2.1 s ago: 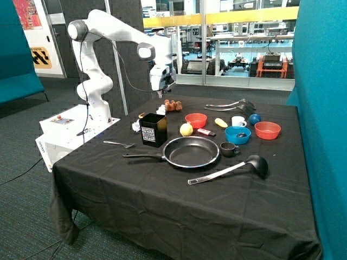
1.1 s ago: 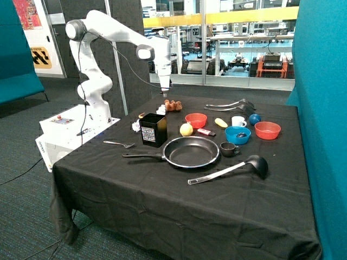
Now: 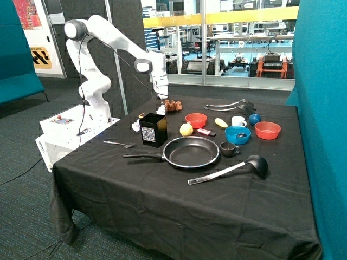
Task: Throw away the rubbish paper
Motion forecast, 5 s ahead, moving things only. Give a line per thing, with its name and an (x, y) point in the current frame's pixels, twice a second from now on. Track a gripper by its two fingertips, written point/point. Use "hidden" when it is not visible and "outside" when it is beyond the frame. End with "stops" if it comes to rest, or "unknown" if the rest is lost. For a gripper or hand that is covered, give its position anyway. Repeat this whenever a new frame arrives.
crumpled white paper: (161, 111) (161, 111) (161, 111) (161, 111) (161, 111) (161, 111) (160, 106) (159, 100) (161, 94) (162, 93) (159, 95)
gripper: (163, 104)/(160, 100) (163, 109)/(160, 105) (164, 111)/(161, 108) (165, 112)/(162, 108) (165, 113)/(163, 110) (164, 112)/(163, 110) (162, 107)/(161, 107) (162, 99)/(161, 99) (164, 92)/(164, 92) (164, 92)/(164, 92) (158, 95)/(159, 94)

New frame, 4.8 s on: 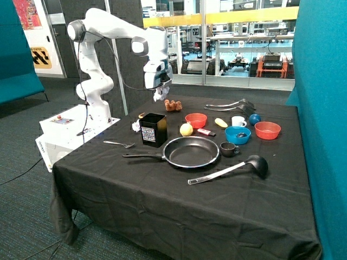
crumpled white paper: (161, 94) (155, 97) (149, 102) (150, 107) (152, 111) (153, 114) (154, 116) (153, 116) (152, 117) hidden hidden
gripper: (161, 94)/(161, 94) (154, 97)/(155, 96) (148, 101)/(149, 101) (148, 108)/(149, 108) (153, 110)/(153, 110) (154, 113)/(155, 113) (153, 115)/(153, 114) (152, 116)/(153, 116) (151, 117)/(152, 116) (148, 118)/(152, 115) (145, 119)/(154, 114)

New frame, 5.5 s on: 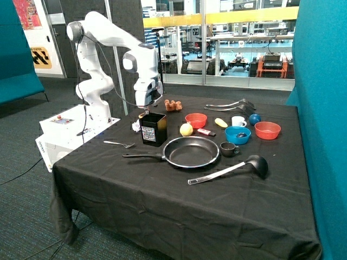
gripper: (148, 113)/(155, 108) (150, 106)/(153, 101) (144, 105)/(148, 100) (134, 112)/(141, 107) (131, 116)/(141, 112) (127, 120)/(138, 116) (129, 122)/(139, 118) (133, 124)/(144, 119) (132, 125)/(143, 121) (132, 127)/(143, 123) (133, 128)/(144, 124)

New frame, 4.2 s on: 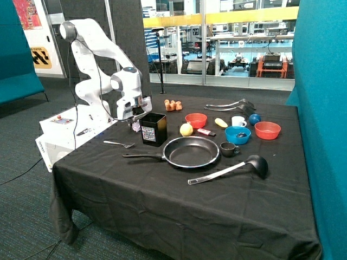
crumpled white paper: (137, 126) (138, 126) (138, 126) (139, 126) (139, 123) (142, 113) (150, 105) (153, 101) (151, 103) (151, 108) (151, 111)
gripper: (132, 126)/(143, 121) (132, 128)/(143, 123) (134, 128)/(144, 124) (139, 126)/(141, 126) (139, 125)/(140, 124) (141, 113)/(142, 113) (149, 104)/(151, 104) (152, 100)/(154, 100) (150, 104)/(152, 103) (150, 108)/(152, 107) (150, 110)/(152, 110)

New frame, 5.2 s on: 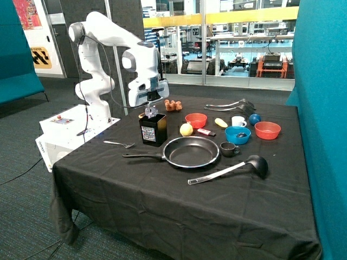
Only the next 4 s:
crumpled white paper: (151, 112) (149, 114) (151, 120) (152, 123) stops
gripper: (150, 111)/(152, 111) (148, 114)/(151, 113) (142, 116)/(153, 112) (141, 114)/(154, 109) (144, 108)/(153, 104) (145, 105)/(153, 101) (150, 103)/(157, 99) (154, 102)/(158, 99) (155, 102)/(159, 99)

